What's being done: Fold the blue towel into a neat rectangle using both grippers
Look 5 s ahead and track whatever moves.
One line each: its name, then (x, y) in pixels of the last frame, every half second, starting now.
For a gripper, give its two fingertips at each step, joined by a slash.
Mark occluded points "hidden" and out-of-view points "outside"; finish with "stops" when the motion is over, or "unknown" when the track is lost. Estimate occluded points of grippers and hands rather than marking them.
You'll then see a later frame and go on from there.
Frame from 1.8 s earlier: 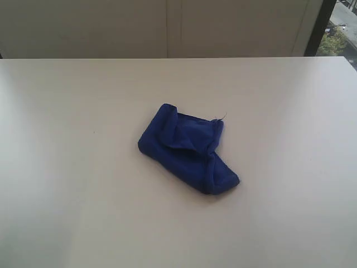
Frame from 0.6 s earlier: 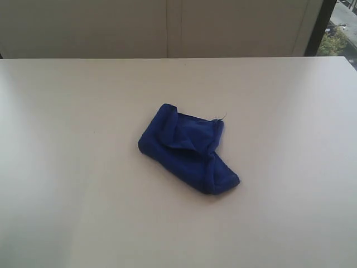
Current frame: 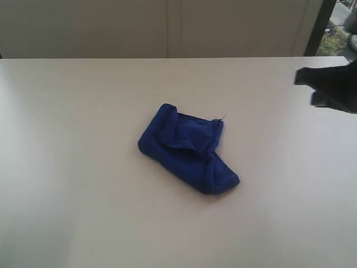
robot's left gripper: outside outside outside outside outside outside outside outside (109, 126)/(111, 125) (158, 126)/(171, 121) (152, 131)/(166, 125)
robot's right gripper: (315, 101)/(315, 101) (225, 117)/(227, 117) (212, 120)/(219, 123) (211, 125)/(218, 128) (215, 115)/(215, 115) (212, 101)/(212, 101) (211, 104)/(211, 104) stops

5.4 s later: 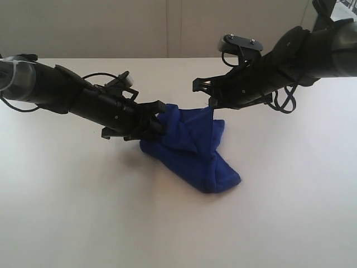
blue towel: (190, 149) (190, 148) (190, 147) (177, 127) (175, 189) (180, 215) (176, 204) (176, 181) (174, 179) stops
robot's left gripper: (154, 139)/(168, 131) (157, 135)/(160, 133) (161, 114)/(162, 113) (50, 57)/(52, 57) outside outside (36, 134)/(38, 133) (35, 113)/(37, 113) (31, 118)/(33, 118) (32, 120)/(34, 120) (23, 121)/(42, 118)
robot's right gripper: (210, 105)/(211, 105) (210, 105)/(211, 105) (212, 96)/(213, 96) (274, 51)/(275, 51) outside outside (310, 117)/(310, 117) (310, 109)/(310, 109) (301, 119)/(301, 119) (298, 116)/(306, 115) (301, 107)/(309, 106)

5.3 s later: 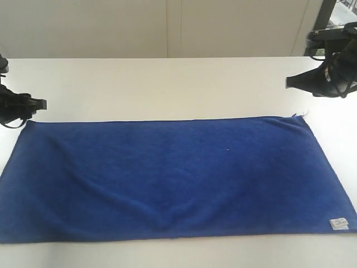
robot's left gripper: (13, 112)/(40, 108) (17, 108)/(19, 108) (27, 120)/(29, 119) (28, 128)/(31, 127) (1, 132)/(3, 132) (5, 208)/(7, 208) outside outside outside outside outside
robot's right gripper: (315, 90)/(323, 90) (301, 105)/(301, 105) (291, 120)/(291, 120) (293, 118)/(293, 118) (317, 98)/(317, 98) (328, 187)/(328, 188) (328, 208)/(328, 208) (332, 211)/(332, 211) (331, 206)/(331, 206) (346, 143)/(346, 143) (336, 145)/(336, 145)

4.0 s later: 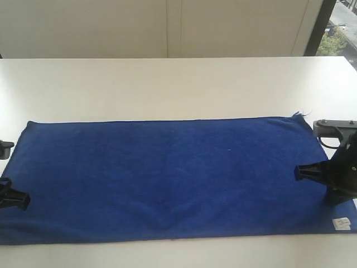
blue towel: (174, 179) (174, 179) (174, 179) (174, 179) (174, 179) (174, 179) (178, 178) (203, 178) (222, 176) (192, 173) (154, 173)
robot's right gripper: (331, 206)/(331, 206) (346, 143)/(346, 143) (336, 145)/(336, 145) (332, 156)/(332, 156) (316, 163)/(335, 165) (322, 163)/(342, 164) (317, 169)/(330, 169) outside outside (273, 85)/(274, 85) (111, 115)/(113, 115)

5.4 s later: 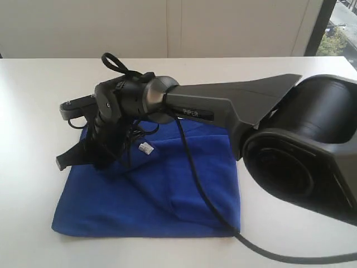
blue towel: (152, 179) (152, 179) (152, 179) (152, 179) (152, 179) (152, 179) (176, 173) (201, 175) (206, 179) (206, 177) (205, 175)
robot's left gripper: outside outside outside outside outside outside outside outside (62, 139)/(64, 138) (115, 158)/(117, 158) (129, 134)/(131, 134)
robot's right gripper: (94, 165)/(95, 164) (81, 130)/(82, 129) (64, 164)/(80, 157) (128, 121)/(136, 115) (183, 125)/(183, 125) (201, 121)/(201, 121) (238, 135)/(238, 135) (277, 169)/(277, 169) (275, 141)/(275, 141) (271, 157)/(271, 157) (276, 180)/(276, 180)

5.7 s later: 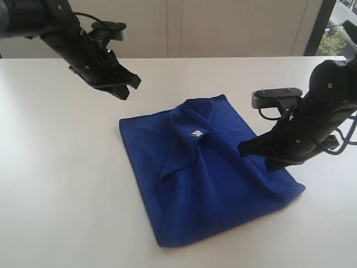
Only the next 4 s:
blue towel: (203, 171) (203, 171) (203, 171) (189, 173) (175, 174) (171, 175) stops
robot's left gripper: (126, 96)/(128, 96) (140, 174)/(142, 175) (158, 206)/(160, 207) (119, 200)/(120, 201) (104, 189)/(105, 191) (113, 170)/(114, 171) (146, 130)/(148, 130) (185, 122)/(191, 136) (188, 127)/(191, 150)
robot's right gripper: (268, 168)/(268, 168) (283, 171)/(283, 171) (283, 174)/(283, 174) (283, 174)/(283, 174) (283, 173)/(283, 173) (277, 166)/(277, 166) (243, 128)/(243, 128) (248, 128)/(248, 128) (256, 125)/(256, 125)

